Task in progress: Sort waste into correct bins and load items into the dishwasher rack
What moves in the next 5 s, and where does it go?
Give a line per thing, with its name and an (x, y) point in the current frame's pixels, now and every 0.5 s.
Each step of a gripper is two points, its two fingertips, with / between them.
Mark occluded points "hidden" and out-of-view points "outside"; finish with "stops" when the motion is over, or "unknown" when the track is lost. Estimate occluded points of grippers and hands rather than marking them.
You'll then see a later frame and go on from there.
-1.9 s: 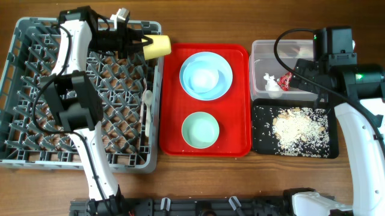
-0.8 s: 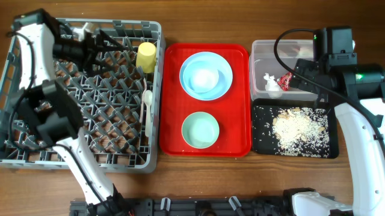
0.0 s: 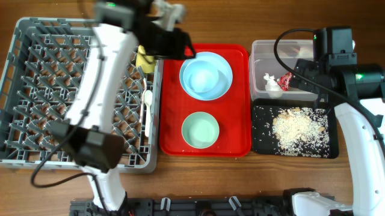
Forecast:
light blue bowl: (202, 76) (202, 76) (204, 76) (205, 76) (204, 76) (203, 76) (202, 76) (201, 77) (182, 75) (161, 73) (145, 74)
robot's left gripper: (185, 56)/(198, 57) (215, 77)/(221, 79) (210, 80)/(217, 81) (212, 84)/(214, 85) (211, 74)/(220, 76) (214, 85)/(222, 88) (214, 89)/(218, 90) (214, 87)/(214, 88) (210, 75)/(210, 75) (167, 71)/(167, 71) (149, 77)/(149, 77)

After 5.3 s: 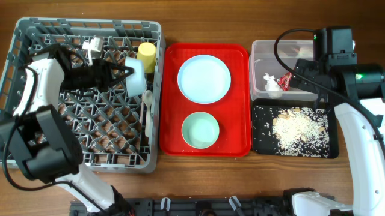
light blue bowl: (135, 76) (136, 72) (141, 74) (141, 78) (140, 83) (140, 84) (140, 84) (137, 87) (134, 89) (131, 92) hidden
robot's left gripper: (133, 70)/(133, 70) (124, 64)/(124, 64) (135, 64)/(135, 64) (132, 71)/(132, 71) (117, 81)/(115, 64) (104, 75)/(110, 59) (159, 70)/(159, 70) (162, 78)/(162, 78) (137, 76)/(137, 76) (94, 79)/(94, 79) (154, 86)/(164, 84)

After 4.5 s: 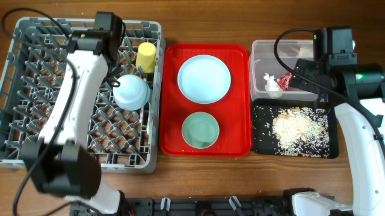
pale green bowl: (200, 130) (200, 130) (200, 130) (200, 129) (196, 125) (178, 112) (154, 114) (145, 121) (138, 124) (131, 127) (135, 129)
robot's left gripper: (95, 78)/(95, 78) (158, 88)/(171, 86) (210, 124)/(225, 127) (211, 130)/(222, 133) (213, 132)/(213, 132) (190, 101)/(190, 101) (153, 105)/(153, 105) (140, 115)/(140, 115) (135, 116)/(135, 116) (129, 118)/(129, 118) (135, 123)/(135, 123)

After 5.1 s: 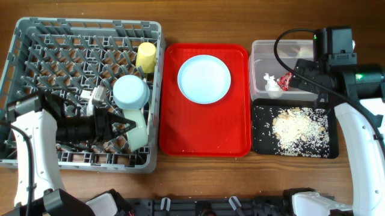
pale green bowl: (136, 129) (130, 107) (130, 115) (144, 129) (151, 135) (147, 131) (140, 130) (138, 129) (143, 129) (142, 126) (127, 133)
robot's left gripper: (135, 124)/(135, 124) (126, 103)/(126, 103) (128, 110)/(128, 110) (152, 129)/(152, 129) (151, 134)/(151, 134) (147, 130)/(147, 130) (142, 124)/(142, 124) (135, 122)/(135, 122) (145, 125)/(145, 125) (142, 117)/(142, 117) (121, 125)/(125, 118)

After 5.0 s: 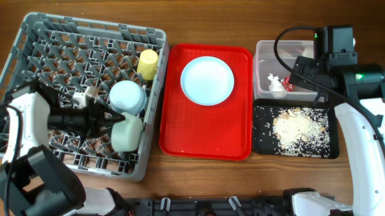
pale green bowl: (127, 133) (128, 134) (128, 134) (119, 133) (121, 133) (122, 133) (125, 132) (129, 130) (132, 132) stops
robot's left gripper: (121, 125)/(125, 118) (100, 113)/(118, 96) (151, 114)/(151, 114) (107, 135)/(107, 135) (112, 118)/(112, 118) (141, 100)/(148, 98) (149, 104)/(155, 102) (153, 97)/(154, 97) (157, 100)/(158, 100) (152, 97)/(161, 98) (184, 62)/(194, 62)

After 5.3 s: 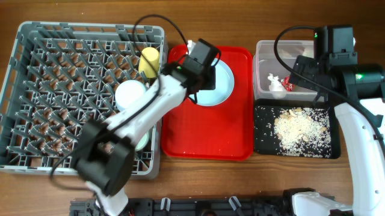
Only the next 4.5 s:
light blue plate: (208, 81) (208, 81) (210, 89) (212, 95) (220, 90) (225, 95) (225, 95) (225, 95) (216, 96) (200, 98)
robot's left gripper: (199, 79)/(209, 79) (202, 95)/(209, 95) (213, 110)/(220, 111) (185, 86)/(197, 86) (186, 97)/(194, 96) (188, 97)/(196, 96) (192, 87)/(204, 86) (203, 94)/(213, 94) (191, 95)/(201, 95) (186, 92)/(193, 91)

